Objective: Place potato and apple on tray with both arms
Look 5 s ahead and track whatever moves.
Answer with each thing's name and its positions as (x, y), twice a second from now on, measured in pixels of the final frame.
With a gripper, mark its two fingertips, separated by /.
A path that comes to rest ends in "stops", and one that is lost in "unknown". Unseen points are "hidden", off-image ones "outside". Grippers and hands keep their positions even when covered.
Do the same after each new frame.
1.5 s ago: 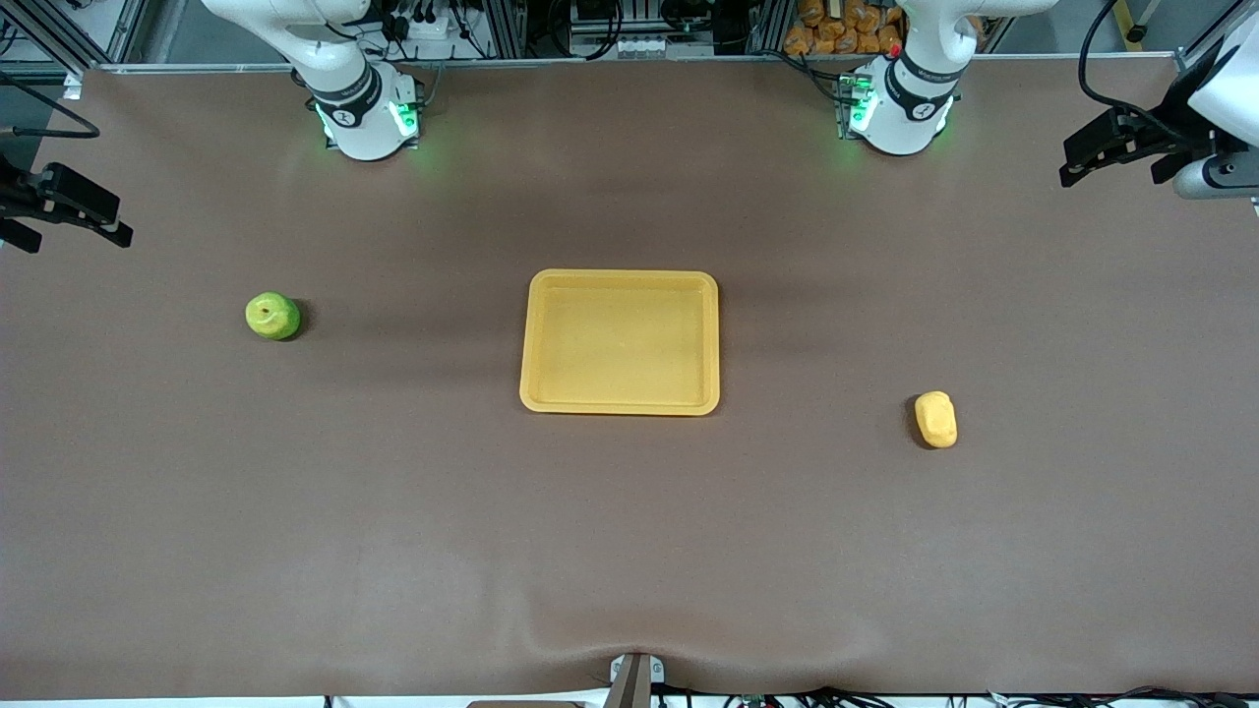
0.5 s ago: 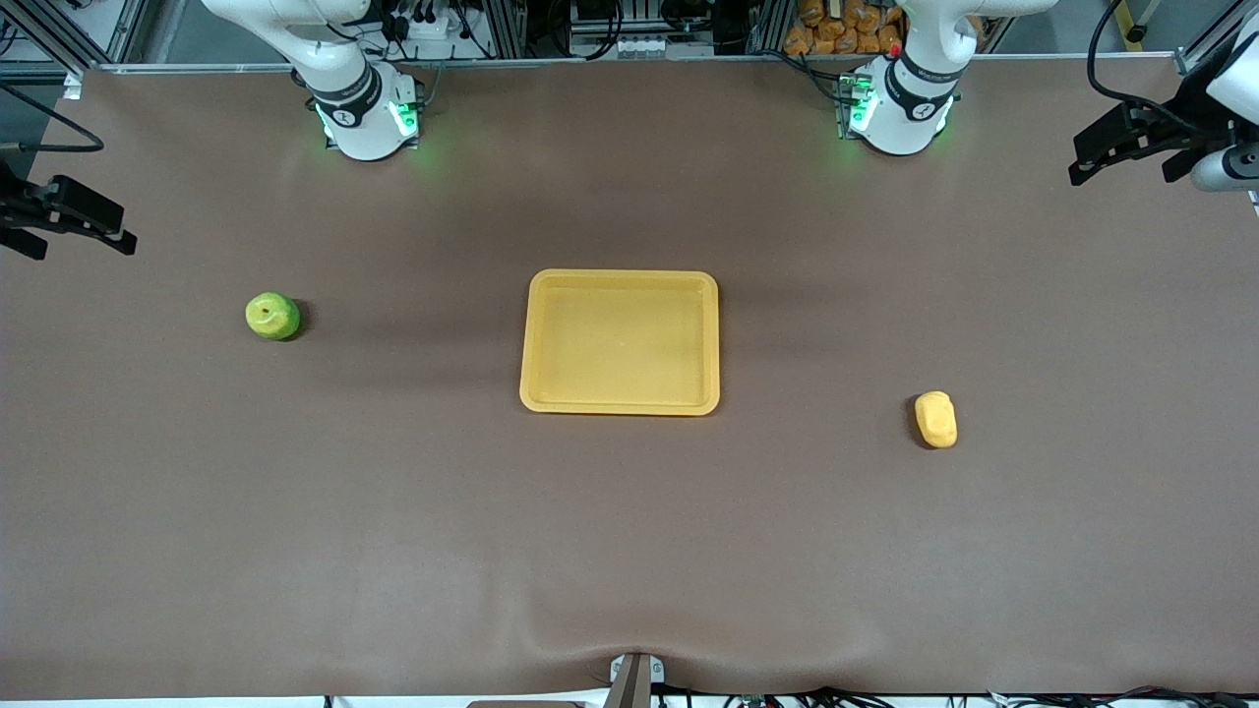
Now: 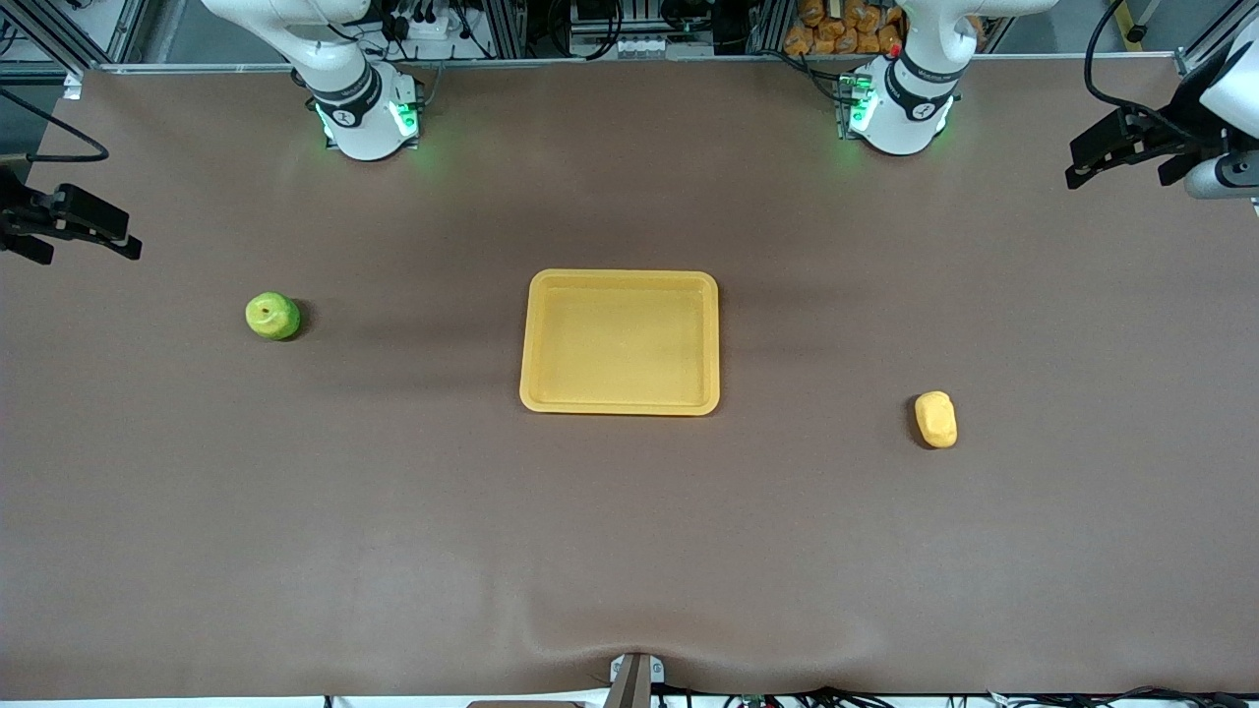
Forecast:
robot's left gripper: (1078, 186)/(1166, 180) (1061, 211)/(1145, 205) (1043, 265)/(1121, 259) (1008, 316)/(1080, 312) (989, 353)/(1056, 349) (962, 384)/(1023, 381) (948, 412)/(1006, 406) (936, 427)/(990, 420) (927, 429)/(979, 422) (923, 431)/(973, 424) (928, 433)/(959, 429)
robot's right gripper: (55, 257)/(136, 252) (69, 271)/(146, 268) (102, 296)/(173, 294) (115, 308)/(183, 306) (134, 322)/(199, 322) (154, 326)/(214, 327) (160, 328)/(218, 330) (185, 325)/(239, 327) (208, 322)/(259, 324) stops

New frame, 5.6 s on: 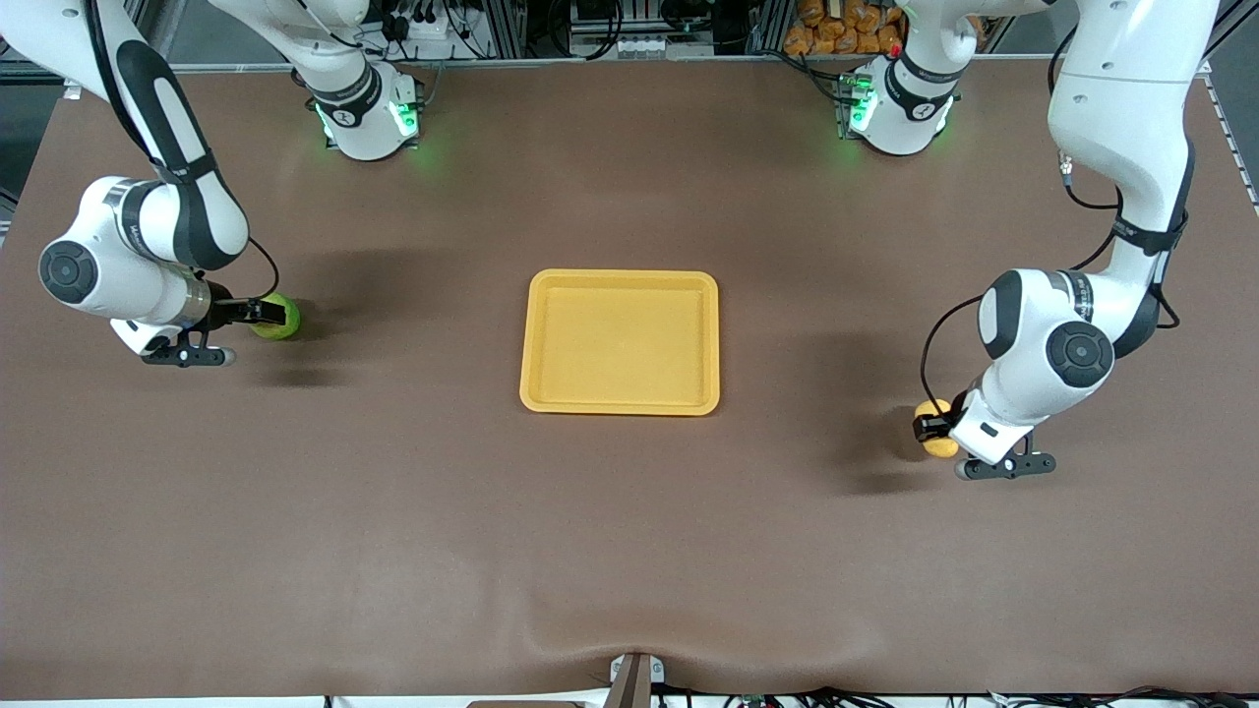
green apple: (273, 315) (273, 315) (273, 315) (273, 315) (273, 315) (270, 318) (268, 320) (290, 317) (319, 313) (364, 310) (437, 310)
robot's left gripper: (929, 441)/(959, 438) (898, 423)/(930, 422) (813, 399)/(846, 400) (732, 368)/(765, 368) (684, 351)/(714, 349) (669, 349)/(698, 347) (674, 354)/(703, 352) (672, 356)/(708, 353) (664, 367)/(715, 362) (705, 383)/(765, 377) (835, 366)/(908, 365)
robot's right gripper: (231, 318)/(280, 319) (235, 317)/(284, 317) (239, 312)/(287, 314) (253, 310)/(297, 311) (255, 311)/(296, 312) (249, 312)/(291, 313) (246, 313)/(290, 312) (264, 309)/(309, 310) (287, 304)/(334, 306) (341, 299)/(389, 304) (414, 284)/(462, 294)

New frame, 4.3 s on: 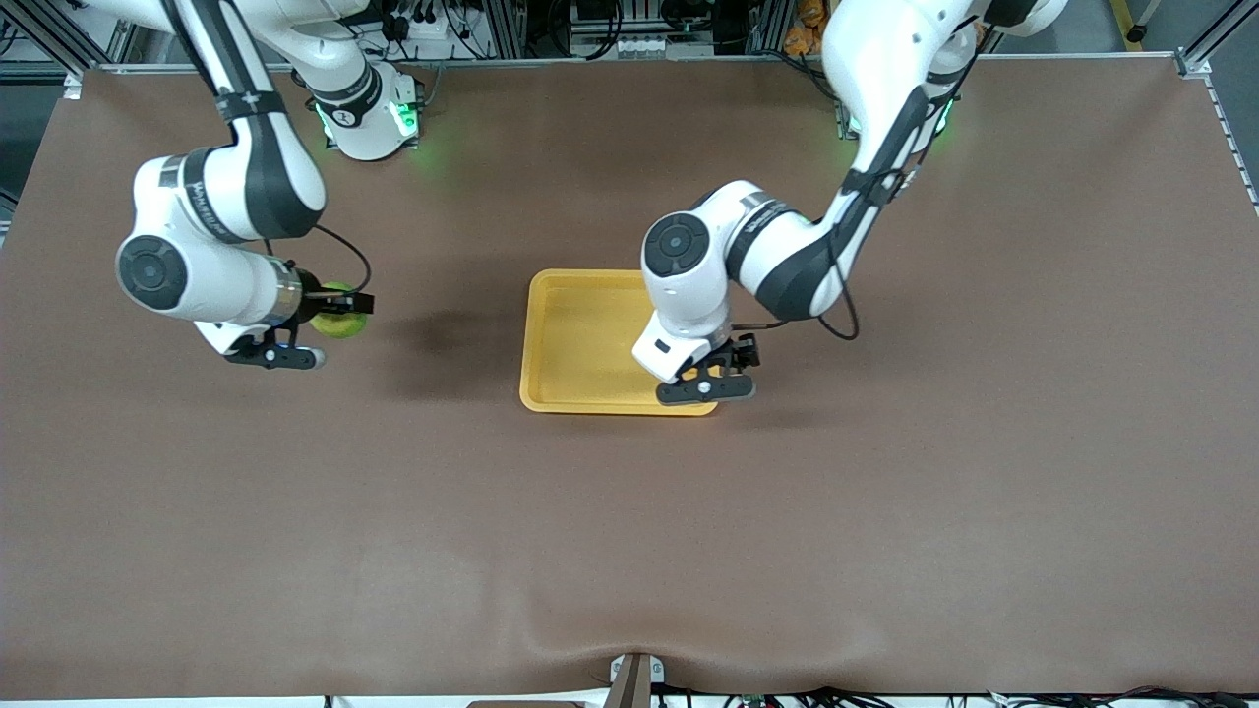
green apple: (338, 311) (412, 310) (485, 309) (532, 314) (547, 326) (559, 336) stops
robot's left gripper: (684, 380)/(741, 374) (778, 378)/(846, 376) (924, 343)/(1004, 334) (1029, 284)/(1116, 267) (1076, 228)/(1163, 216) (1070, 200)/(1158, 189) (1067, 200)/(1154, 189) (1068, 195)/(1155, 184) stops
robot's right gripper: (319, 302)/(367, 305) (386, 288)/(435, 296) (467, 290)/(513, 302) (527, 301)/(569, 317) (543, 316)/(583, 333) (543, 322)/(582, 339) (540, 321)/(584, 341) (541, 317)/(587, 337) (518, 329)/(566, 353) (451, 352)/(502, 385) (392, 370)/(440, 409)

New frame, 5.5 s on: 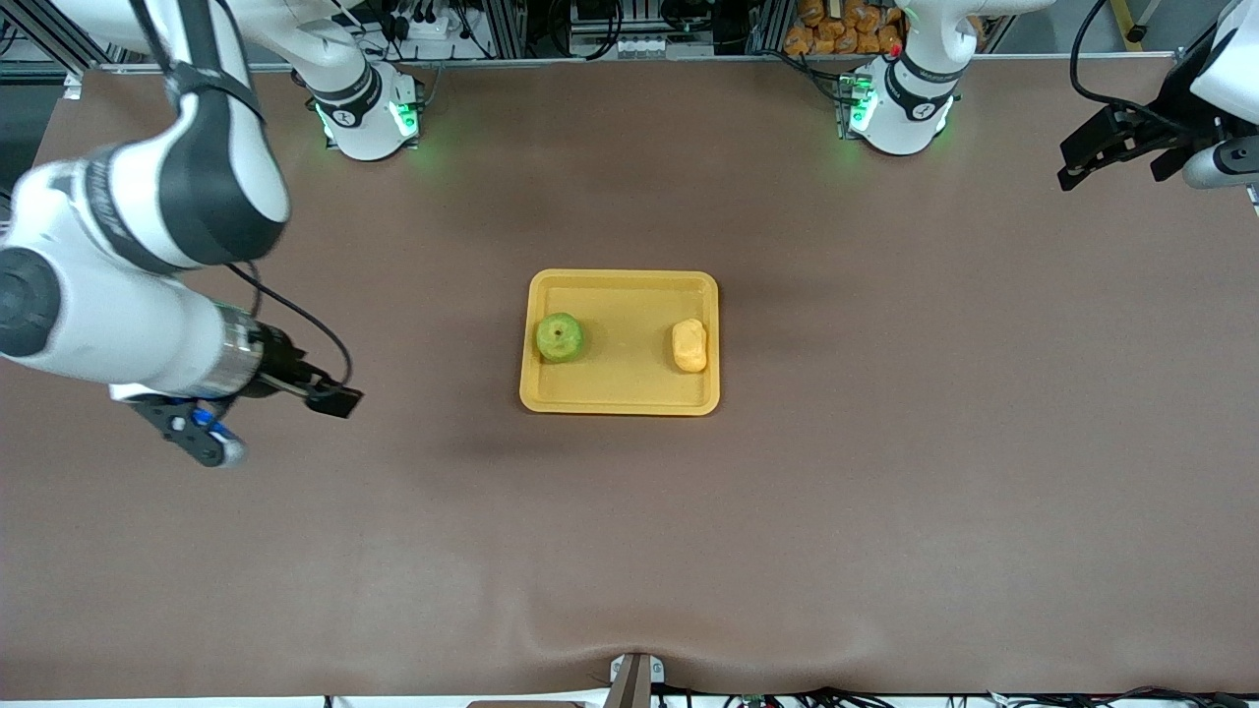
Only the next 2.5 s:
robot's right gripper: (305, 359)/(357, 398) (160, 333)/(222, 355) (41, 292)/(117, 296) (17, 241)/(97, 240) (25, 235)/(105, 232) (27, 239)/(108, 235)

